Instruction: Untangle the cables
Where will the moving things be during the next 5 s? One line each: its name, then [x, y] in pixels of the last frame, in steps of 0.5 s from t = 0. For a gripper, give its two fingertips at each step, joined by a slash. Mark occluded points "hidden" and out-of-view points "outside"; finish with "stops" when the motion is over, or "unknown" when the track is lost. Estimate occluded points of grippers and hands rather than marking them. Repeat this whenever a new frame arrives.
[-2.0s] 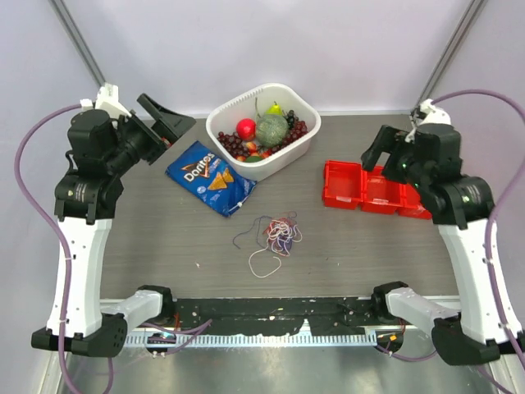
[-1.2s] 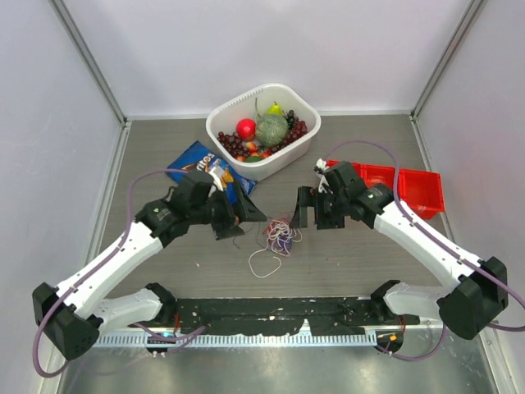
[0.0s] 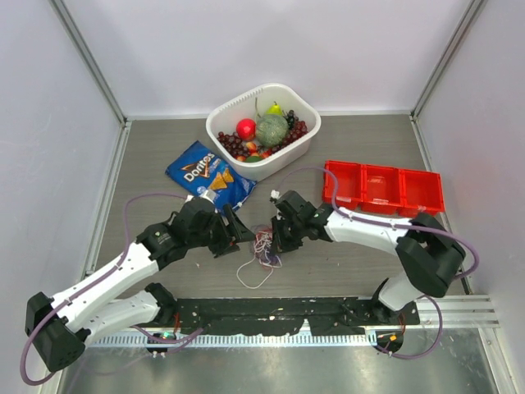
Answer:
purple cable: [256, 240] [264, 245] [263, 245] [262, 245] [263, 245] [263, 245] [267, 238] [248, 190] [235, 150] [209, 124] [211, 141]
white cable: [258, 263] [267, 263] [269, 265] [269, 265] [269, 265] [269, 265] [269, 265] [265, 244] [273, 249] [278, 260] [281, 260]
white cable: [264, 245] [275, 247] [276, 249] [276, 249] [276, 249] [276, 249] [276, 249] [276, 241] [278, 239] [280, 241] [283, 239]
red cable: [263, 240] [272, 243] [274, 245] [274, 245] [274, 245] [274, 245] [274, 245] [272, 237] [274, 236] [276, 236] [279, 236]
robot's left gripper: [239, 247]/[254, 236] [235, 250]/[257, 237] [235, 249]/[248, 227] [239, 244]/[245, 223] [238, 248]/[245, 225] [238, 236]/[239, 235] [248, 202]/[248, 202] [233, 135]/[233, 135] [221, 87]/[221, 87] [169, 32]/[169, 32] [180, 40]/[180, 40]
robot's right gripper: [273, 252]/[273, 252] [288, 247]/[291, 246] [286, 241]/[296, 239] [287, 241]/[295, 238] [285, 237]/[294, 234] [285, 237]/[294, 234] [278, 239]/[284, 238] [278, 245]/[284, 245] [283, 243]/[289, 242] [286, 240]/[293, 239] [282, 231]/[298, 228]

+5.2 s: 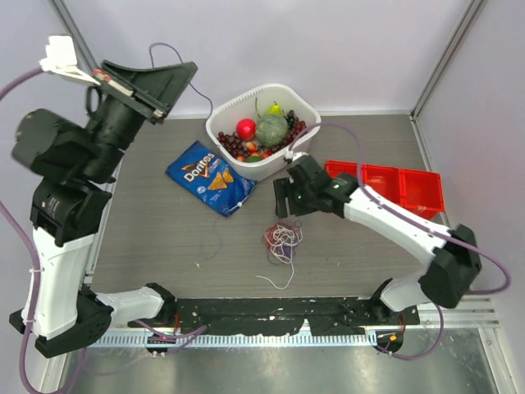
purple cable: [212, 146] [242, 161] [243, 182] [243, 182] [245, 177] [250, 174] [259, 169] [270, 168] [283, 163] [285, 163] [278, 172]
robot's left gripper: [193, 62]/[193, 62] [234, 123]/[234, 123] [236, 117]/[236, 117] [233, 115]/[233, 115] [239, 111]/[239, 111] [238, 108]/[238, 108] [220, 139]/[220, 139] [236, 190]/[236, 190] [230, 204]/[239, 198] [242, 150]/[260, 154] [280, 150]/[293, 157]
robot's right gripper: [279, 213]/[299, 208] [272, 195]/[289, 185] [254, 190]/[268, 182] [245, 199]/[256, 191] [273, 187]/[291, 178] [253, 185]/[262, 180] [272, 155]/[272, 155] [284, 132]/[284, 132] [292, 120]/[292, 120] [290, 131]/[290, 131] [283, 138]/[283, 138]

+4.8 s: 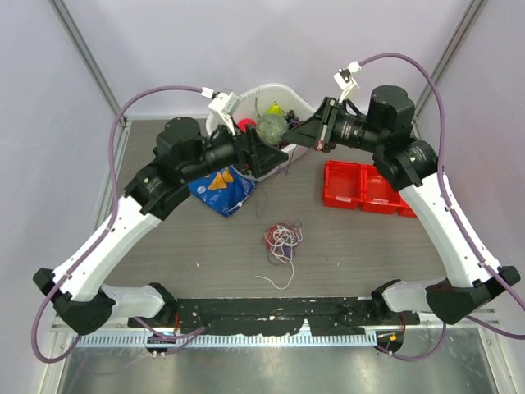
purple cable: [272, 172] [287, 172] [297, 189] [290, 178] [283, 176] [273, 182] [272, 195] [265, 196] [266, 192] [292, 175] [329, 150]
robot's left gripper: [272, 146]/[288, 155] [294, 153]/[301, 157] [292, 154]/[306, 162] [290, 157]/[303, 165] [299, 160]/[301, 161] [282, 163]/[283, 163] [279, 169]/[279, 169] [278, 165]/[278, 165] [272, 163]/[272, 163] [265, 167]/[273, 157] [217, 190]/[232, 177]
robot's right gripper: [284, 136]/[284, 136] [282, 139]/[282, 139] [282, 141]/[282, 141] [282, 147]/[282, 147] [279, 145]/[279, 145] [293, 159]/[308, 162] [288, 182]/[299, 176] [258, 192]/[262, 182] [249, 189]/[258, 184] [253, 185]/[253, 185] [315, 146]/[315, 146]

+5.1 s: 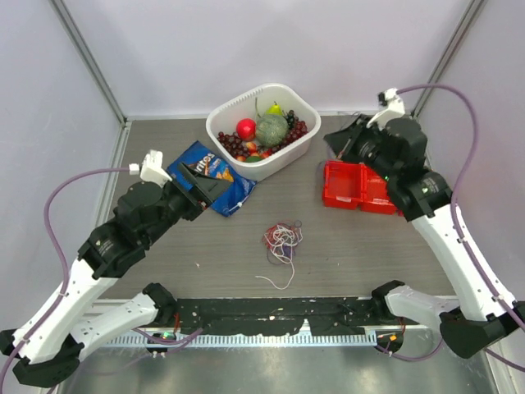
purple cable: [335, 146] [342, 156] [343, 171] [344, 185] stops
white cable: [281, 260] [281, 260] [281, 260] [281, 260] [281, 260] [281, 260] [281, 260] [283, 258] [284, 254] [269, 215] [269, 181]
red cable: [280, 236] [280, 236] [280, 236] [280, 236] [280, 236] [280, 236] [280, 236] [280, 235] [280, 235] [278, 247] [278, 232]
robot's left gripper: [216, 195]/[231, 181] [246, 222]/[264, 209] [262, 215]/[280, 205] [267, 217]/[286, 208] [267, 220]/[286, 210] [274, 231]/[288, 227] [267, 241]/[286, 238] [266, 242]/[282, 240] [266, 240]/[278, 237] [250, 211]/[266, 207] [241, 193]/[258, 194]
robot's right gripper: [326, 138]/[326, 138] [354, 138]/[354, 138] [341, 176]/[341, 176] [338, 187]/[338, 187] [335, 183]/[342, 185] [309, 201]/[317, 201] [295, 250]/[304, 250] [288, 269]/[294, 267] [291, 255]/[291, 255] [278, 190]/[278, 190] [274, 149]/[274, 149]

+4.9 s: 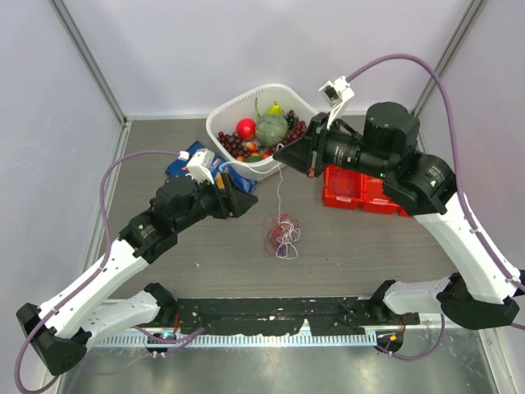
white cable: [270, 182] [261, 171] [268, 173] [264, 176] [265, 191] [270, 199] [274, 195] [278, 191] [326, 179] [374, 166] [376, 179]
white cable: [286, 239] [267, 227] [266, 230] [267, 234] stops
red cable: [279, 232] [269, 225] [272, 234] [276, 242] stops
robot's left gripper: [240, 197]/[256, 197] [270, 165]/[285, 171] [277, 158]/[277, 158] [263, 137]/[263, 137] [264, 160]/[264, 160] [266, 164]/[266, 164] [266, 163]/[266, 163] [231, 165]/[249, 154] [228, 182]/[246, 171] [228, 187]/[245, 176] [231, 189]/[247, 179]
robot's right gripper: [275, 154]/[275, 154] [267, 144]/[267, 144] [269, 157]/[279, 153] [283, 186]/[297, 182] [284, 168]/[305, 155] [261, 176]/[267, 172] [264, 174]/[264, 174] [296, 159]/[296, 159] [389, 140]/[389, 140] [407, 151]/[407, 151] [413, 172]/[413, 172]

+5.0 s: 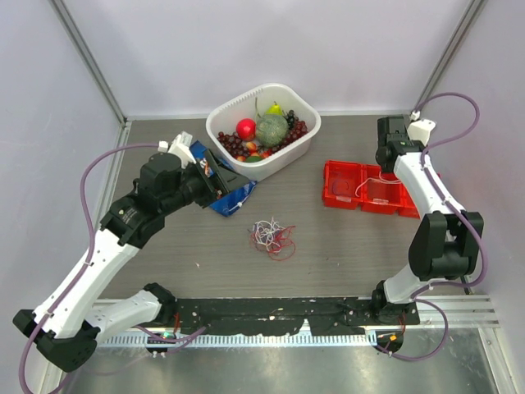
white cable: [377, 180] [377, 191] [379, 187] stops
white cable: [267, 234] [267, 234] [267, 234] [267, 234] [268, 234] [268, 235] [266, 232] [265, 216] [250, 189] [228, 158] [205, 131]
robot's left gripper: [231, 189]/[247, 179] [232, 192]/[248, 181] [235, 193]/[252, 182] [238, 203]/[255, 193] [249, 225]/[262, 222] [264, 232]/[266, 232] [268, 223]/[268, 223] [270, 183]/[270, 183] [252, 124]/[252, 124] [175, 36]/[175, 36] outside
robot's right gripper: [412, 172]/[412, 172] [388, 187]/[388, 188] [380, 175]/[395, 180] [335, 177]/[346, 179] [280, 245]/[290, 243] [278, 238]/[283, 237] [268, 232]/[276, 231] [275, 237]/[275, 237] stops

